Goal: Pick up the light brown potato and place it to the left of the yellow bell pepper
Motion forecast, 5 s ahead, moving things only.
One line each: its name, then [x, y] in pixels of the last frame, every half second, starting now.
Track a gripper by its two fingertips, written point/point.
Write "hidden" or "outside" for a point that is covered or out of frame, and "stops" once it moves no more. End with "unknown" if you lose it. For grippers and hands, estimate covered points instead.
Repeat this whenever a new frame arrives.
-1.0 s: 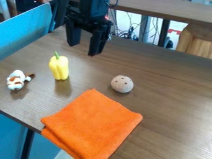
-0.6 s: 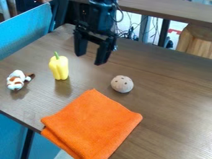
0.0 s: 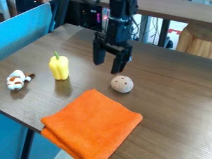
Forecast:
light brown potato: [122, 84] [122, 84] [122, 84] [123, 85] [122, 84] [104, 47] [69, 20] [34, 33] [29, 52] [30, 61] [29, 62]
black robot gripper: [99, 64]/[115, 73] [105, 74]/[120, 83] [111, 79]/[126, 88] [111, 84]/[125, 92] [111, 83]/[122, 89] [92, 49]/[104, 53] [57, 24]/[70, 25] [22, 36]/[36, 37] [19, 56]/[33, 57] [17, 55]/[34, 56] [10, 37]/[31, 39]

